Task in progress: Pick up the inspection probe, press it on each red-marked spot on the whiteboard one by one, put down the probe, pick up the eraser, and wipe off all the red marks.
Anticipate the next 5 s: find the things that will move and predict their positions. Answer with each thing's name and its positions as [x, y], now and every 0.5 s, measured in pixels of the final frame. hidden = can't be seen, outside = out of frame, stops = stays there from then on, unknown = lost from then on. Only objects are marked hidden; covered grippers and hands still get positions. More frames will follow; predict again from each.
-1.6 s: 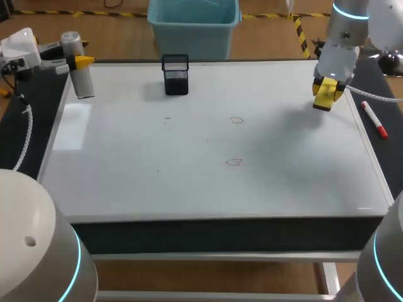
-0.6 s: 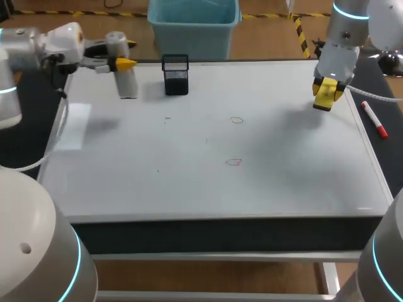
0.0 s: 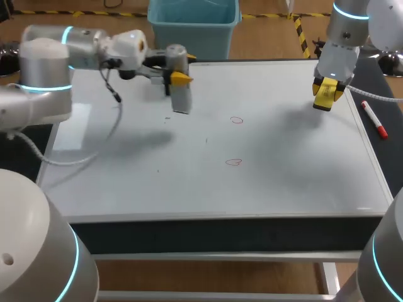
gray cylindrical inspection probe: [179, 79] [202, 83] [224, 88] [234, 90] [236, 92] [237, 94] [237, 94] [231, 87] [205, 80] [155, 79] [121, 86]
robot's left gripper: [189, 66] [224, 72] [242, 78] [249, 80] [249, 81] [250, 84] [250, 83] [248, 80] [217, 63] [163, 62] [128, 75]

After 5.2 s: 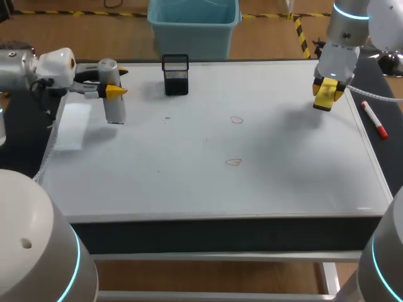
yellow whiteboard eraser: [326, 94] [326, 94] [305, 106] [284, 117] [263, 124] [246, 128] [238, 123] [233, 121] [236, 122] [248, 121] [272, 114]
robot's right gripper: [327, 95] [327, 95] [305, 105] [283, 117] [262, 124] [246, 129] [238, 123] [233, 121] [236, 123] [249, 122] [264, 119]

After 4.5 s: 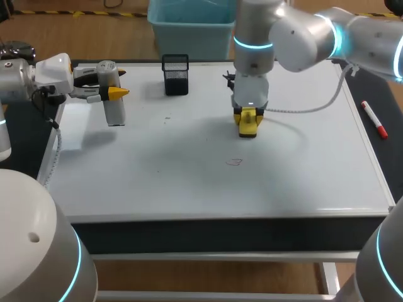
gray cylindrical inspection probe: [111, 93] [111, 93] [111, 93] [111, 93] [111, 93] [115, 95] [144, 106] [189, 122] [226, 135] [234, 137] [237, 137]
yellow whiteboard eraser: [248, 121] [272, 114] [296, 106] [320, 98] [330, 99] [334, 99] stops
robot's left gripper: [121, 80] [121, 80] [121, 80] [121, 80] [121, 80] [121, 80] [155, 98] [205, 119] [240, 127] [249, 129] [250, 130]
robot's right gripper: [249, 122] [264, 119] [285, 105] [321, 98] [334, 99] stops

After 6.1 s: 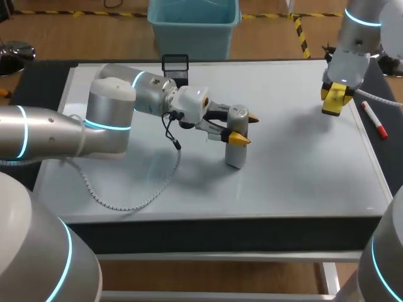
gray cylindrical inspection probe: [237, 137] [229, 128] [222, 120] [190, 114] [159, 107] [128, 101] [113, 99] stops
yellow whiteboard eraser: [334, 99] [334, 99] [334, 99] [334, 99] [334, 99] [334, 99] [334, 99] [311, 111] [288, 124] [262, 138] [240, 151]
robot's left gripper: [250, 128] [250, 128] [235, 111] [195, 92] [159, 87] [138, 88] [122, 87] stops
robot's right gripper: [334, 100] [334, 100] [334, 100] [334, 100] [334, 100] [334, 100] [334, 100] [330, 100] [296, 117] [263, 138] [239, 150]

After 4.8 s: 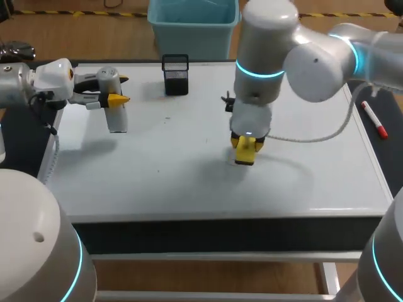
yellow whiteboard eraser: [246, 148] [231, 155] [229, 158] [228, 160] [244, 156] [260, 154] [277, 143] [289, 136] [288, 128] [280, 108] [271, 89]
robot's right gripper: [247, 147] [232, 154] [226, 157] [228, 159] [245, 155] [261, 152] [279, 139] [293, 135] [293, 134] [292, 110] [269, 87]

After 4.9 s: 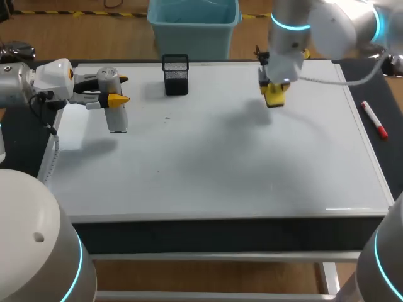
yellow whiteboard eraser: [273, 92] [263, 77] [261, 70] stops
robot's right gripper: [273, 90] [263, 77] [262, 71] [263, 73] [262, 73] [263, 72] [262, 72] [273, 65] [289, 56] [297, 41] [305, 33]

